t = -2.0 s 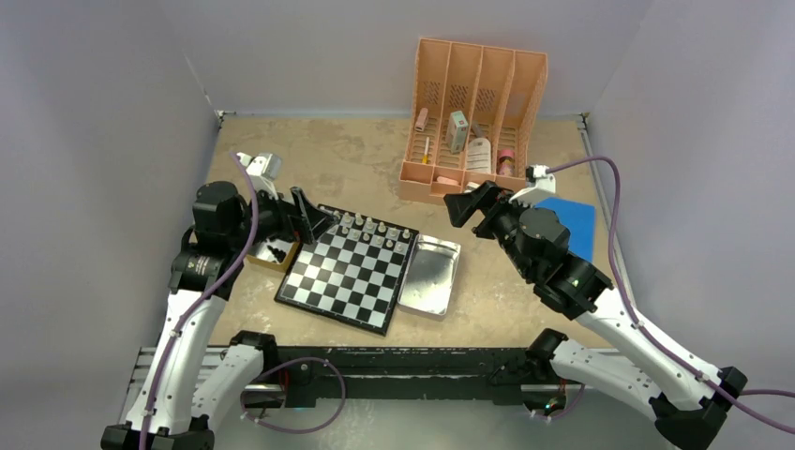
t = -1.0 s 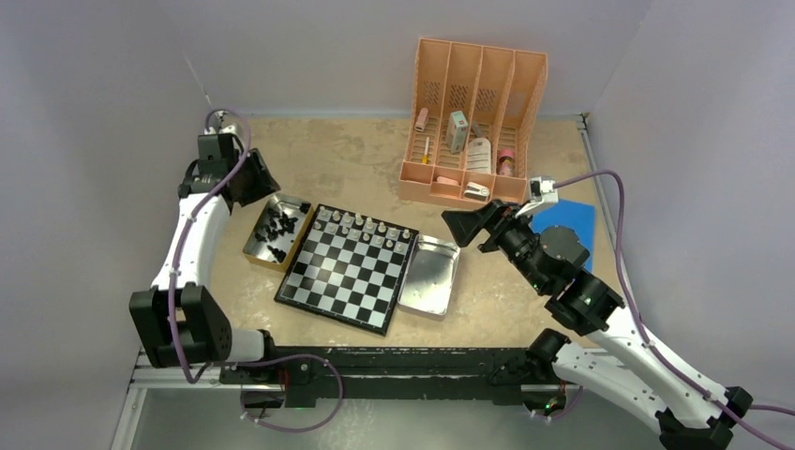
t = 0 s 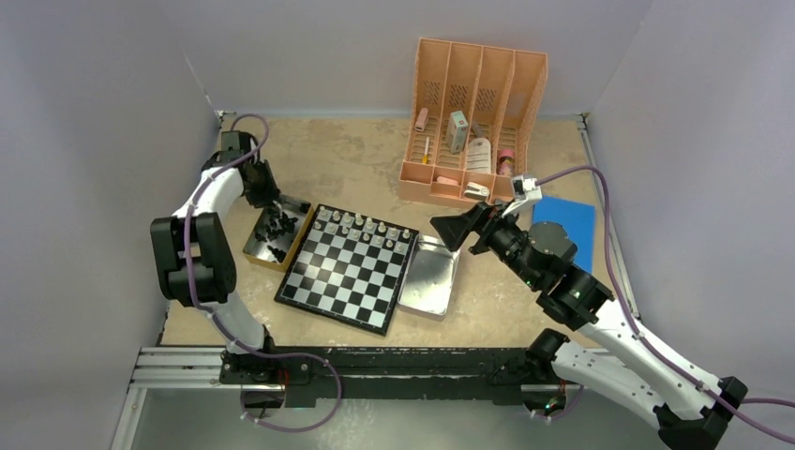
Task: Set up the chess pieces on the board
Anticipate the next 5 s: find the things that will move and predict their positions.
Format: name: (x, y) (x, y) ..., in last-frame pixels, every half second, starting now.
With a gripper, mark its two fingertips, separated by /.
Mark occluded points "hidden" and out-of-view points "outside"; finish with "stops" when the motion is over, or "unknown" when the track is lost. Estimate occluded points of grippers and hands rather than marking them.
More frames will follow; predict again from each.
robot's left gripper: (276, 204)/(282, 201) (280, 212)/(286, 209) (285, 209)/(289, 208) (287, 210)/(289, 210) (285, 202)/(287, 202) (308, 229)/(310, 228) (357, 264)/(359, 264) (374, 297)/(377, 298) (384, 303)/(386, 304) stops
robot's right gripper: (433, 218)/(460, 214) (434, 219)/(461, 214) (434, 219)/(461, 215) (436, 220)/(463, 215) (442, 223)/(472, 219) (445, 222)/(476, 218) (450, 220)/(482, 217) (456, 217)/(487, 216) stops

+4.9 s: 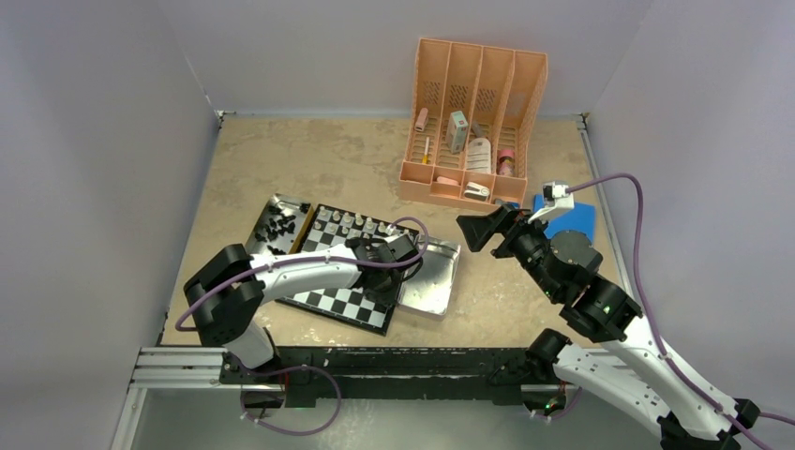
black chess pawn: (273, 231) (273, 231) (273, 231) hidden (273, 231) (273, 231) (273, 231) (273, 231) (273, 231) (272, 226) (270, 214)
robot's left gripper: (384, 301)/(387, 302) (380, 300)/(386, 302) (384, 287)/(395, 291) (343, 217)/(355, 216) (279, 189)/(287, 186) (272, 213)/(277, 211) (271, 220)/(276, 218) (270, 225)/(276, 223) (273, 231)/(278, 230) (274, 231)/(277, 230) (275, 213)/(277, 212)

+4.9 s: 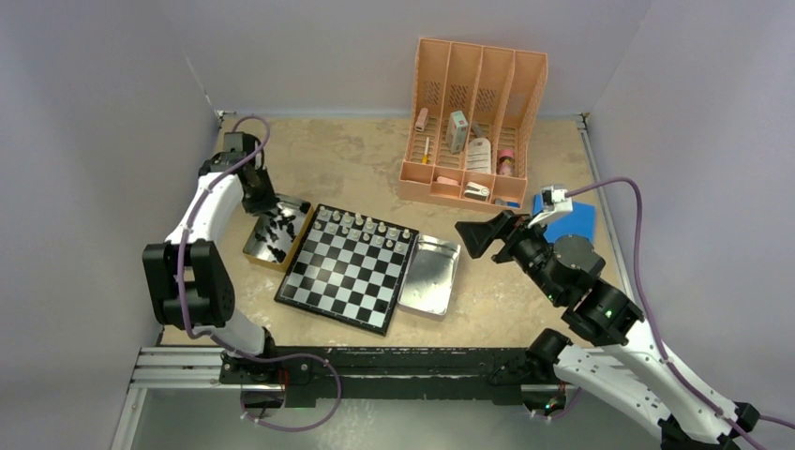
black chess pawn: (270, 214) hidden hidden (364, 298) stops
robot's left gripper: (273, 213)/(276, 212) (317, 228)/(320, 228) (348, 280)/(351, 280) (363, 297)/(367, 297) (367, 300)/(370, 301) (364, 301)/(372, 303) (368, 289)/(379, 291) (338, 231)/(350, 229) (280, 209)/(290, 205) (261, 217)/(270, 213) (265, 212)/(271, 209)
robot's right gripper: (457, 222)/(487, 220) (452, 222)/(483, 220) (454, 219)/(485, 218) (457, 217)/(489, 217) (458, 216)/(490, 217) (458, 217)/(489, 217) (455, 222)/(486, 222) (444, 230)/(476, 229) (441, 231)/(473, 229) stops

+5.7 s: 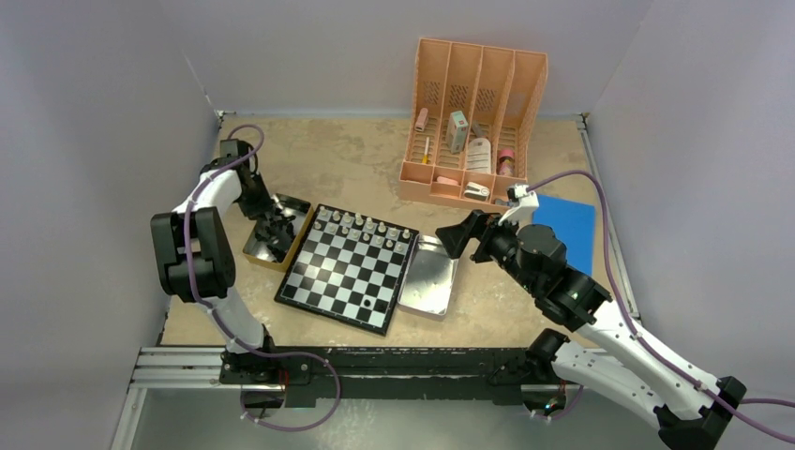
black chess piece: (275, 224) (275, 224) (275, 224) (275, 211) hidden hidden hidden hidden (375, 316) stops
robot's left gripper: (268, 218)/(273, 215) (270, 220)/(274, 218) (272, 220)/(275, 219) (275, 207)/(279, 206) (305, 219)/(308, 218) (347, 274)/(350, 275) (361, 312)/(365, 313) (375, 317)/(379, 318) (379, 317)/(382, 318) (376, 317)/(379, 318) (372, 317)/(382, 320)
robot's right gripper: (438, 229)/(468, 227) (441, 229)/(471, 226) (442, 229)/(473, 225) (442, 229)/(474, 227) (444, 229)/(476, 228) (449, 223)/(482, 223) (454, 220)/(486, 222) stops

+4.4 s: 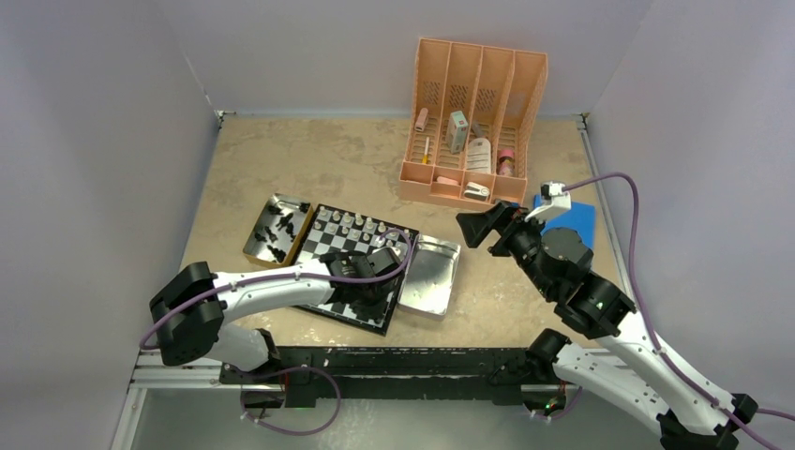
robot's left gripper: (376, 317)/(380, 318) (372, 317)/(382, 320) (372, 304)/(387, 308) (357, 233)/(374, 233) (310, 202)/(322, 199) (277, 193)/(287, 189) (273, 211)/(281, 208) (278, 221)/(287, 217) (281, 225)/(290, 222) (277, 218)/(287, 214) (274, 212)/(285, 209)
robot's right gripper: (458, 214)/(490, 218) (457, 215)/(488, 219) (454, 218)/(486, 222) (438, 228)/(470, 229) (431, 231)/(463, 230) stops

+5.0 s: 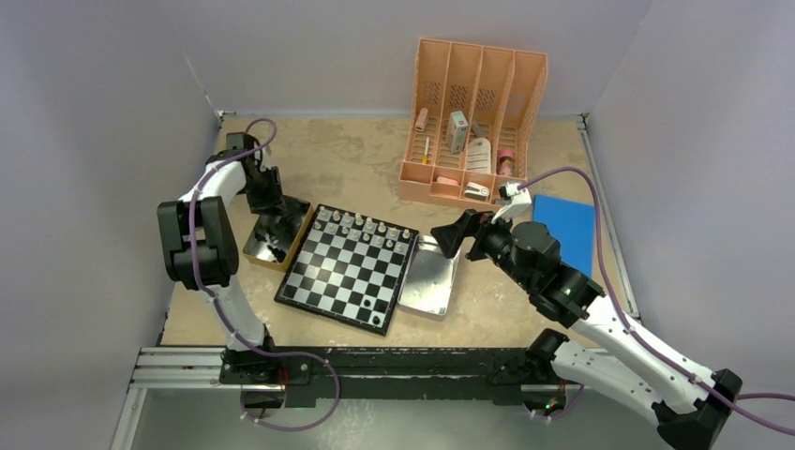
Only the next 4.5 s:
black chess piece: (283, 220) (283, 220) (283, 220) (282, 219) (281, 213) (290, 211) (315, 226) (337, 270) (342, 298) (343, 304)
robot's left gripper: (274, 213)/(286, 210) (280, 217)/(291, 214) (284, 222)/(293, 219) (284, 221)/(290, 219) (285, 211)/(289, 209) (293, 205)/(297, 203) (323, 223)/(326, 222) (339, 273)/(343, 273) (344, 302)/(349, 303) (343, 307)/(347, 308)
robot's right gripper: (433, 229)/(464, 225) (433, 229)/(464, 225) (436, 231)/(467, 227) (436, 231)/(467, 227) (437, 230)/(468, 226) (430, 232)/(459, 226) (413, 230)/(440, 222) (434, 225)/(461, 217) (460, 223)/(487, 216) (462, 223)/(490, 217)

